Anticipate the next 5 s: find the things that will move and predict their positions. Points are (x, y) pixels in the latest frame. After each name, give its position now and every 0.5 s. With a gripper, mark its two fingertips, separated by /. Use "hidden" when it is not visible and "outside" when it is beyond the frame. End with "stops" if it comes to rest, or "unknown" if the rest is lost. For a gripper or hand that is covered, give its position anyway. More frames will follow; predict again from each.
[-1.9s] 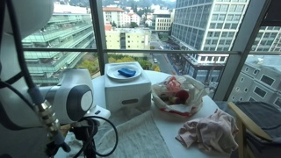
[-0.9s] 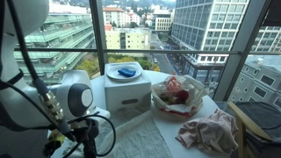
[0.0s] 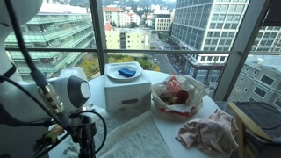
light grey towel: (121, 139) (121, 139) (121, 139) (121, 138) (122, 137) (125, 133) (127, 132) (128, 134) stops
gripper: outside outside outside (104, 156)/(104, 156) (119, 123)/(119, 122) (126, 103)/(126, 102) (132, 101)/(132, 101) (134, 107)/(132, 103) (133, 117)/(129, 108) (137, 130)/(135, 115) (146, 146)/(146, 125)

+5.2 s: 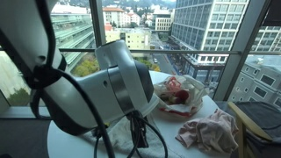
light grey towel: (128, 135) (128, 135) (128, 135) (128, 135) (128, 135) (128, 135) (128, 135) (129, 136) (132, 138) (132, 139) (129, 138)
gripper: (145, 146)/(145, 125) (143, 152)/(144, 130) (161, 151)/(161, 128) (177, 155)/(177, 133) outside/(180, 146) outside/(183, 152) outside outside outside (184, 147)/(184, 146) (153, 124)/(152, 123)

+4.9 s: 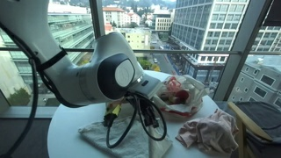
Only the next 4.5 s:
light grey towel: (130, 138) (126, 136) (123, 135) (120, 133) (118, 132) (117, 132) stops
gripper: (156, 127)/(156, 126) (133, 110)/(133, 109) (118, 111)/(118, 110) (100, 110)/(99, 109) (87, 112)/(87, 111) (84, 118)/(84, 118) (90, 120)/(88, 119) (99, 119)/(93, 113) (111, 117)/(105, 110) (112, 113)/(107, 107)

